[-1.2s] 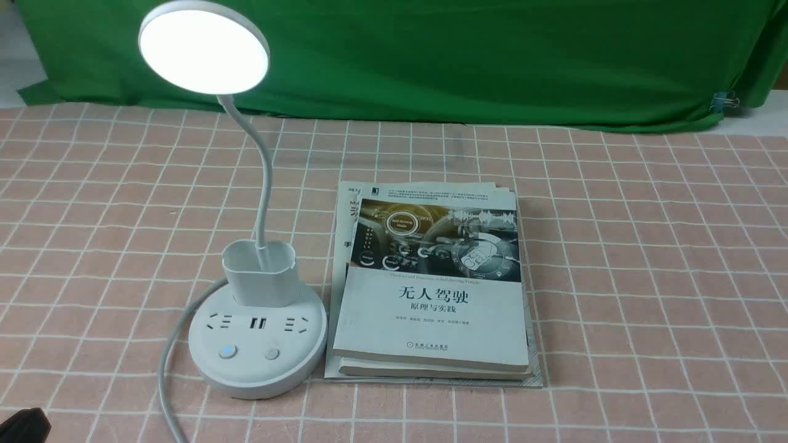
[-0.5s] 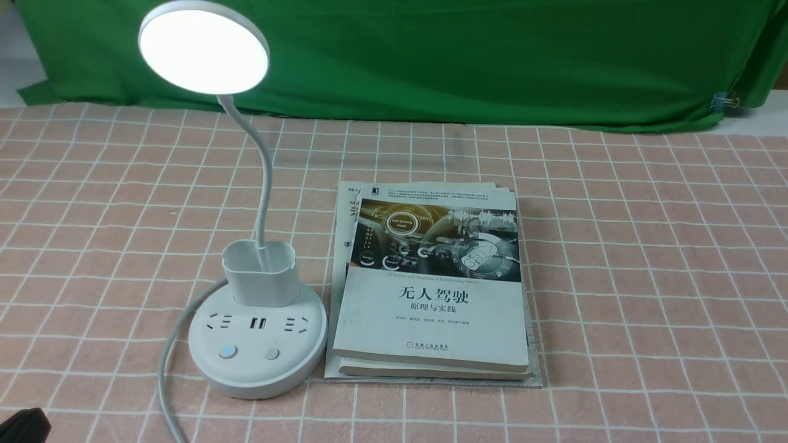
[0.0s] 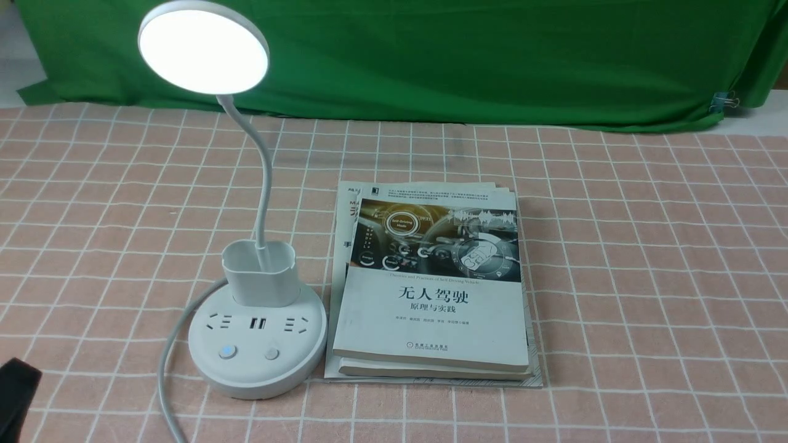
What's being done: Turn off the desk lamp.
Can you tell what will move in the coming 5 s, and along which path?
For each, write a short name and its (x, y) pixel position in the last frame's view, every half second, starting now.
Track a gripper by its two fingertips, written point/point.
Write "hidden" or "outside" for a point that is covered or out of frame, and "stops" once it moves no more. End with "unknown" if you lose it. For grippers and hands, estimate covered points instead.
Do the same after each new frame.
robot's left gripper: (4, 356)/(4, 356) (33, 333)/(34, 333) (177, 374)/(178, 374) (280, 332)/(280, 332) (280, 328)/(281, 328) (278, 329)/(279, 329) (282, 333)/(282, 333) (280, 316)/(280, 316) (260, 306)/(260, 307) (157, 333)/(157, 333) (144, 365)/(144, 365)

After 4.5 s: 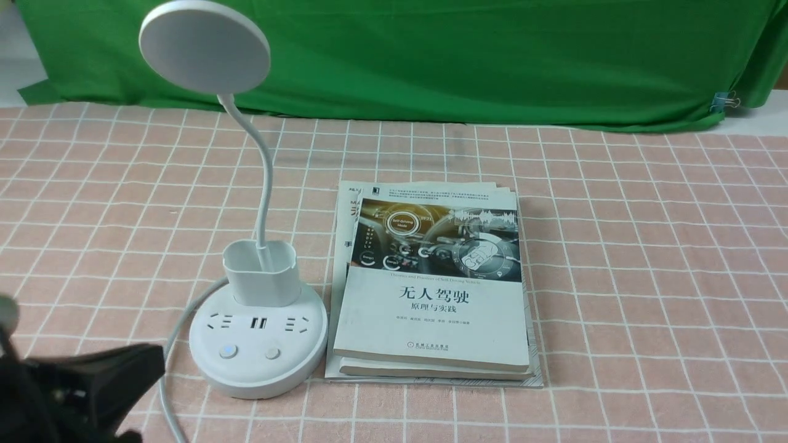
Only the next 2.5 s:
robot's left gripper: (157, 333)/(157, 333) (144, 365)/(144, 365) (130, 356)/(130, 356) (19, 391)/(20, 391) (24, 404)/(25, 404) (24, 403)/(25, 403)

